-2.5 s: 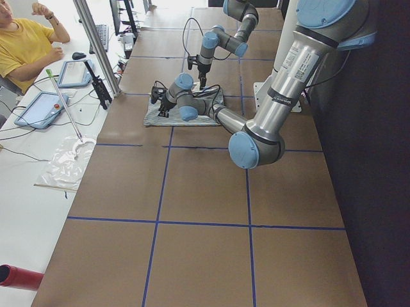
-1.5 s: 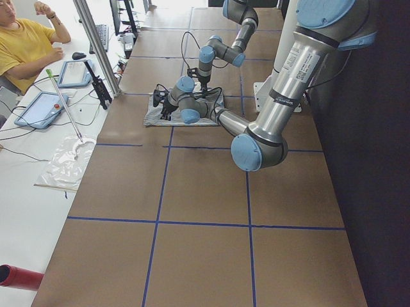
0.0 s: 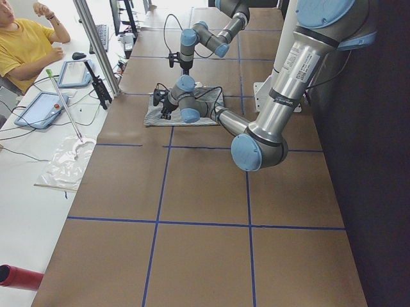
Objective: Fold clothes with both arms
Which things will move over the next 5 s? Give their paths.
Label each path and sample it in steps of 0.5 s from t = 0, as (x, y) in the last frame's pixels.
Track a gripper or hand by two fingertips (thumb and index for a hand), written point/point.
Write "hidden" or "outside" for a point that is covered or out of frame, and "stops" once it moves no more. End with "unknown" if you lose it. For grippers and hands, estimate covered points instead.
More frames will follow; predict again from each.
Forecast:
hand on the left: (36, 13)/(34, 6) (36, 13)/(35, 6) (36, 13)/(35, 7) (36, 13)/(34, 7) (36, 13)/(34, 7) (35, 14)/(34, 7) (34, 14)/(34, 7) (34, 13)/(34, 6) (34, 13)/(33, 6) (31, 14)/(29, 7) (28, 15)/(25, 8)
robot's right gripper: (188, 86)/(186, 76) (184, 94)/(184, 83) (187, 96)/(186, 85) (183, 89)/(182, 79) (176, 83)/(176, 73) (172, 92)/(173, 82) (171, 95)/(171, 85) (166, 87)/(167, 77) (178, 86)/(183, 78) (205, 87)/(210, 82) (214, 90)/(219, 85)

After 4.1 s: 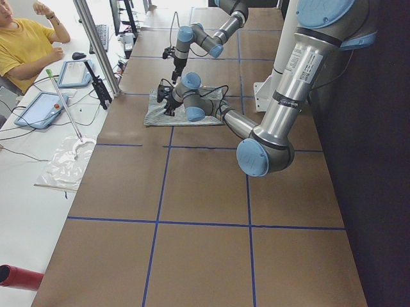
hand on the left: (34, 13)/(33, 6) (31, 14)/(29, 7) (27, 16)/(24, 9) stops
robot's left gripper: (166, 115)/(166, 109) (166, 114)/(166, 109) (166, 115)/(166, 109) (166, 115)/(166, 109) (166, 115)/(166, 109) (166, 115)/(166, 110) (166, 116)/(166, 110) (166, 118)/(166, 112) (166, 120)/(167, 114) (168, 117)/(168, 111) (201, 108)/(199, 101)
robot's right gripper: (182, 86)/(187, 79) (207, 88)/(212, 83) (214, 90)/(220, 85) (215, 93)/(221, 87) (216, 94)/(221, 88) (216, 94)/(221, 89) (217, 94)/(220, 91) (217, 95)/(220, 92) (218, 94)/(219, 94) (220, 93)/(220, 92) (224, 86)/(225, 86)

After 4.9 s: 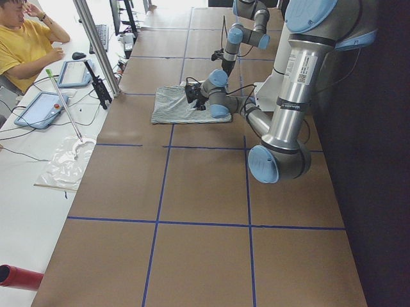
striped shirt: (192, 104) (192, 103) (193, 103) (193, 102) (193, 102) (195, 101) (200, 99) (203, 97) (201, 97) (199, 97) (197, 97)
robot's left gripper: (196, 108)/(194, 101) (224, 117)/(221, 110) (230, 121)/(227, 114) (232, 122)/(229, 116) (231, 121)/(229, 117) (231, 115)/(231, 114) (233, 101)/(233, 101) (243, 89)/(243, 89) (234, 87)/(234, 86) (213, 91)/(212, 91) (183, 105)/(183, 105)
robot's right gripper: (224, 87)/(224, 86) (225, 86)/(226, 85) (225, 86)/(226, 85) (225, 86)/(226, 85) (226, 86)/(226, 85) (226, 85)/(226, 85) (230, 80)/(231, 80) (241, 73)/(241, 72) (223, 68)/(224, 68) (202, 75)/(202, 75) (181, 86)/(183, 86)

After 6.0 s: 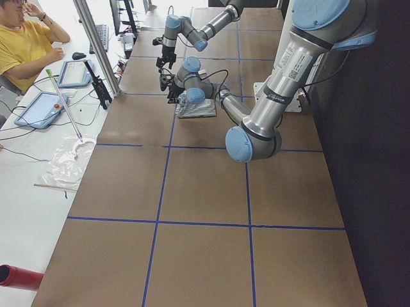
robot's left gripper: (170, 104)/(169, 98) (194, 99)/(194, 98) (195, 101)/(195, 101) (178, 104)/(178, 104) (157, 106)/(157, 106) (146, 118)/(146, 118) (136, 136)/(136, 136) (121, 162)/(121, 162) (131, 183)/(137, 175) (154, 202)/(163, 181) (166, 204)/(173, 183)
robot's right gripper: (162, 75)/(171, 71) (165, 68)/(173, 65) (166, 67)/(174, 64) (167, 67)/(175, 63) (167, 66)/(174, 62) (164, 52)/(171, 49) (171, 43)/(177, 40) (182, 23)/(185, 19) (194, 13)/(194, 8) stops

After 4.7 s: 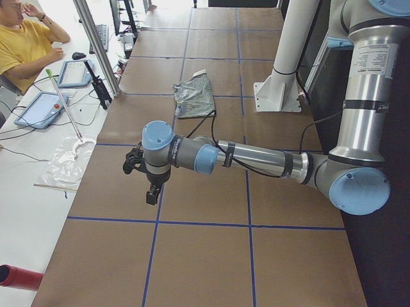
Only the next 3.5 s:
hand on the left: (24, 13)/(20, 7) (24, 14)/(20, 9) (24, 15)/(22, 9) (30, 19)/(27, 12) (35, 22)/(31, 15) stops
robot's left gripper: (156, 202)/(165, 182) (172, 207)/(177, 186) (182, 215)/(186, 193) (178, 218)/(184, 197) (175, 221)/(183, 199) (174, 219)/(182, 197) (174, 218)/(182, 197) (177, 217)/(183, 194)

